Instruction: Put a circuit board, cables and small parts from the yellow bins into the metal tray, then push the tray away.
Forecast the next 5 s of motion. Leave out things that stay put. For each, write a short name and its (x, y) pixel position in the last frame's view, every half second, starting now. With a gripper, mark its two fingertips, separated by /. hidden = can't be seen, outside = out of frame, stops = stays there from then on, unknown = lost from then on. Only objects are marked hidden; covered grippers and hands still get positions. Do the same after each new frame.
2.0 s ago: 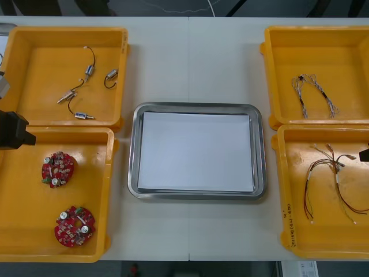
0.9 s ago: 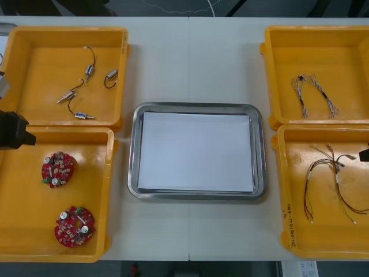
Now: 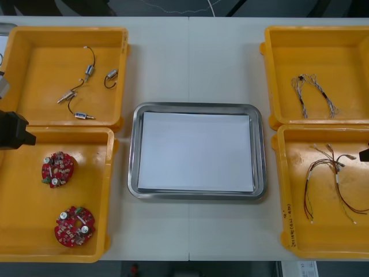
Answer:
red, black and yellow cable: (340, 184) (340, 184) (340, 184) (340, 184) (340, 184) (340, 184) (340, 184) (340, 184) (345, 181) (352, 179) (359, 176)
robot's left gripper: (33, 142)/(11, 144) (33, 142)/(11, 144) (33, 142)/(11, 144) (33, 142)/(11, 144) (33, 148)/(11, 150) (36, 149)/(15, 150) (43, 154)/(25, 148) (42, 166)/(31, 151) (50, 175)/(41, 160) (59, 183)/(53, 167) (61, 189)/(54, 173)
robot's right gripper: (360, 158)/outside (360, 158)/outside (360, 158)/outside (360, 158)/outside (365, 161)/outside (359, 175)/outside (345, 176)/(365, 178) (330, 180)/(348, 181) (329, 182)/(344, 184) (337, 183)/(337, 183) (359, 183)/(360, 183)

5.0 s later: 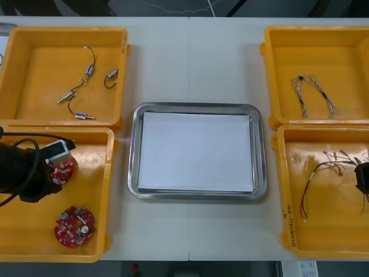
red round circuit board: (58, 169) (58, 169) (59, 169) (62, 168) (60, 167) (55, 162) (59, 153) (78, 145) (111, 150) (145, 155) (159, 159)
red, black and yellow cable: (359, 176) (365, 159) (367, 146) (366, 137) (359, 142) (351, 147) (349, 149) (350, 149) (351, 148) (353, 146) (354, 146)
robot's left gripper: (61, 189)/(54, 173) (58, 187)/(52, 171) (63, 188)/(57, 172) (61, 183)/(59, 177) (60, 182)/(59, 178) (46, 174)/(45, 169) (49, 174)/(47, 168) (77, 162)/(74, 157) (125, 172)/(122, 168) (157, 177)/(153, 173) (165, 177)/(162, 173)
robot's right gripper: (359, 183)/(360, 183) outside outside (367, 141)/(368, 141) (362, 147)/(362, 146) (351, 155)/(351, 154) (350, 155)/(351, 154) (352, 154)/(353, 153) (354, 153)/(354, 153) (355, 153)/(355, 152) (357, 151)/(358, 151)

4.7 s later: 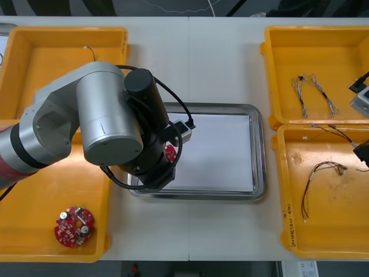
red round circuit board: (159, 156) (160, 160) (160, 164) stops
red, black and yellow cable: (353, 146) (354, 146) (355, 146) (350, 149) (324, 152) (292, 154) (248, 152) (223, 152) (220, 159) (217, 165) (217, 166)
robot's left gripper: (161, 177)/(157, 173) (166, 178)/(163, 174) (164, 180)/(160, 175) (168, 184)/(156, 170) (160, 158)/(146, 146) (119, 127)/(101, 117) (89, 105)/(70, 100) (70, 95)/(54, 86) (71, 87)/(56, 78) (70, 82)/(55, 73) (74, 87)/(59, 79)
robot's right gripper: (356, 152)/(356, 152) (357, 151)/(358, 151) (357, 151)/(358, 151) (354, 153)/(355, 153) (337, 154)/(337, 154) (293, 159)/(293, 159) (248, 157)/(248, 156) (223, 155)/(223, 155) (217, 162)/(217, 162) (220, 168)/(219, 167) (223, 177)/(221, 159)

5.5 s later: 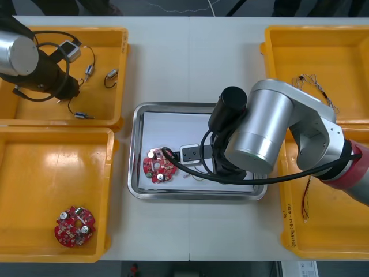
small metal cylinder with wire: (69, 95) (69, 94) (69, 93) (69, 92) (68, 90) (68, 88) (67, 85) (65, 80) (62, 73) (63, 72) (68, 81)
small metal cylinder with wire: (80, 114) (79, 114) (79, 113) (78, 113) (78, 113) (77, 112) (76, 108) (75, 101) (70, 97) (74, 97) (80, 98)
robot's left gripper: (78, 94)/(65, 85) (79, 104)/(66, 95) (78, 103)/(65, 94) (73, 100)/(70, 98) (74, 100)/(70, 98) (72, 97)/(68, 95) (68, 93)/(64, 90) (66, 88)/(62, 85) (64, 81)/(60, 78) (65, 81)/(61, 78) (72, 89)/(68, 87)
robot's right gripper: (219, 173)/(217, 154) (235, 151)/(236, 130) (258, 120)/(263, 99) (302, 91)/(314, 74) (330, 89)/(346, 77) (330, 87)/(346, 79) (325, 86)/(341, 80) (323, 98)/(338, 92) (319, 100)/(334, 94) (317, 105)/(332, 100) (317, 106)/(331, 101)

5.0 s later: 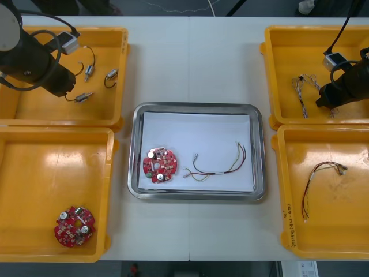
small metal cylinder with wire: (68, 81) (67, 83) (68, 92) (67, 99) stops
white twisted cable: (323, 95) (326, 94) (333, 87) (340, 78) (341, 73) (336, 69) (332, 66) stops
robot's left gripper: (72, 89)/(68, 87) (71, 87)/(67, 85) (72, 103)/(68, 100) (72, 107)/(68, 105) (77, 110)/(64, 102) (77, 110)/(64, 102) (72, 102)/(58, 95) (70, 101)/(56, 94) (73, 107)/(59, 100) (72, 106)/(64, 102) (70, 105)/(65, 103)
robot's right gripper: (317, 106)/(331, 101) (323, 103)/(324, 103) (336, 93)/(337, 93) (344, 84)/(344, 84) (343, 77)/(343, 77) (341, 71)/(341, 71) (335, 69)/(336, 69) stops

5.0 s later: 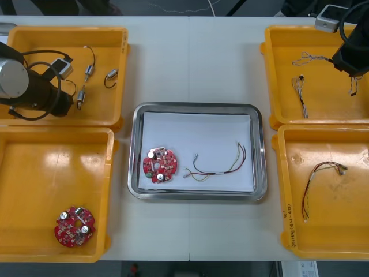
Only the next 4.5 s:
small metal cylinder with wire: (66, 102) (57, 103) (60, 98) (83, 96) (126, 107) (151, 127) (161, 135) stops
white twisted cable: (334, 66) (335, 66) (335, 66) (336, 66) (336, 66) (336, 66) (336, 66) (335, 66) (330, 65) (325, 63)
robot's left gripper: (70, 105)/(65, 103) (60, 108)/(55, 105) (60, 99)/(55, 96) (81, 95)/(76, 92) (127, 114)/(121, 113) (150, 134)/(144, 132) (161, 140)/(156, 138) (163, 138)/(153, 134) (166, 138)/(150, 132) (158, 127)/(140, 122)
robot's right gripper: (338, 69)/(338, 69) (339, 69)/(339, 68) (339, 69)/(339, 68) (339, 69)/(340, 68) (340, 68)/(340, 68) (340, 68)/(340, 68) (340, 68)/(340, 68) (339, 68)/(339, 68) (337, 68)/(337, 68) (325, 66)/(325, 65)

